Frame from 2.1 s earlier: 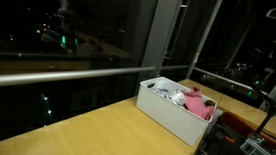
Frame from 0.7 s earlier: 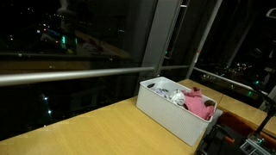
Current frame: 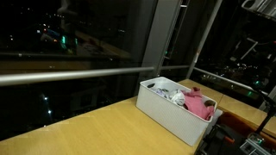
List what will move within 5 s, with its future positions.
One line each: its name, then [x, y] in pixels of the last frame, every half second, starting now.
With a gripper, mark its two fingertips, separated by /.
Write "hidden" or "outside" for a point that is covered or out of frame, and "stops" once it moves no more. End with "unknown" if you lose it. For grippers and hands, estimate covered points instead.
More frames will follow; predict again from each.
pink garment: [198, 105] [198, 105] [197, 106] [196, 106] [196, 101] [201, 83] [212, 50] [231, 16] [240, 7] [229, 18] [171, 73]
white cloth: [177, 99] [177, 99] [177, 99] [177, 99] [179, 96] [183, 85] [190, 63] [196, 36] [190, 33] [171, 51] [126, 101]
lavender checkered garment: [163, 94] [163, 94] [164, 95] [164, 94] [163, 93] [163, 89] [165, 81] [155, 60] [140, 62] [123, 89] [98, 133]
gripper: [227, 58]/[227, 65] [195, 76]/[191, 82] [184, 96]/[179, 103] [178, 108]/[174, 113] [175, 106]/[174, 106] [183, 85]/[183, 85] [191, 52]/[191, 52] [191, 10]/[191, 9] outside outside [161, 12]/[163, 8]

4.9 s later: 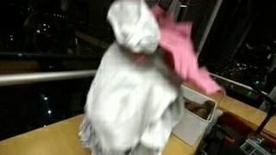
pink garment: [181, 52] [141, 133] [139, 139] stops
white cloth: [134, 88] [103, 136] [101, 139] stops
lavender checkered garment: [101, 133] [90, 131] stops
peach cloth: hidden hidden hidden hidden hidden hidden hidden [184, 102] [190, 82] [194, 51] [175, 54]
gripper: [161, 12]/[162, 9] [168, 22]/[169, 19] [175, 57]/[173, 61] [170, 87]/[168, 93] [167, 106]/[164, 113] [167, 110]/[164, 114] [173, 111]/[173, 112] [180, 103]/[180, 103] [185, 76]/[185, 76] [189, 37]/[189, 37] [167, 27]/[167, 27]

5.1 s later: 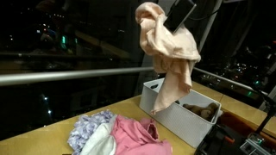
peach cloth: [169, 55] [144, 96] [129, 131] stops
navy garment: hidden hidden hidden hidden hidden hidden [178, 109] [181, 96] [181, 82] [180, 67] [174, 60]
gripper: [159, 37]/[159, 37] [155, 54]/[154, 58] [177, 70]/[175, 77] [186, 92]/[183, 100] [178, 105]/[175, 113] [175, 115]/[172, 121] [174, 111]/[173, 113] [182, 88]/[181, 88] [186, 55]/[185, 56] [183, 19]/[182, 21] outside

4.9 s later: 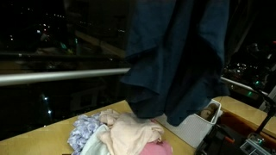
peach cloth: [129, 131] [129, 131] [128, 133] [126, 135] stops
navy garment: [179, 56] [159, 69] [144, 65] [128, 111] [122, 127] stops
orange and green plush toy: hidden hidden [170, 98] [170, 98] [170, 98] [170, 98] [170, 98] [170, 99] [173, 100] [175, 96] [177, 90]
gripper: outside outside [155, 6]/[155, 7] [160, 19]/[159, 26] [172, 46]/[170, 57] [177, 71]/[175, 81] [173, 79]/[169, 87] [165, 84]/[161, 90] [171, 94]/[166, 100] [174, 105]/[170, 110] [176, 101]/[175, 103]

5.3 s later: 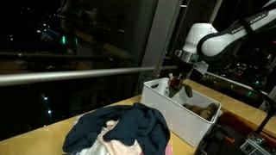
orange and green plush toy: [178, 87] [176, 61] [165, 67] [160, 77] [144, 92] [128, 101] stops
brown plush animal: [202, 111] [202, 111] [202, 111] [202, 111] [202, 111] [202, 111] [202, 111] [202, 111] [202, 112] [200, 112] [190, 95]
gripper: [176, 89]/[175, 90] [172, 61]/[172, 62] [161, 61]/[160, 62] [159, 75]/[158, 79] [166, 77]/[164, 86] [177, 83]/[175, 91] [194, 96]/[191, 103] [197, 107]/[194, 115] [195, 110]/[193, 117] [191, 113]/[191, 117] [186, 97]/[186, 98]

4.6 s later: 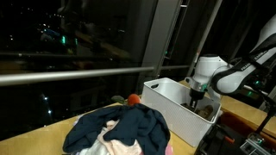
brown plush animal: [199, 112] [189, 91] [187, 68] [176, 80] [170, 96] [171, 112] [171, 112] [171, 112] [171, 112] [171, 112] hidden
gripper: [190, 112]/[190, 115] [185, 91]/[185, 93] [181, 67]/[181, 68] [173, 65]/[173, 69] [173, 65]/[173, 74] [176, 63]/[176, 73] [176, 63]/[176, 73] [176, 63]/[176, 73] [171, 65]/[170, 76] [146, 86]/[139, 106] [137, 110]/[127, 131]

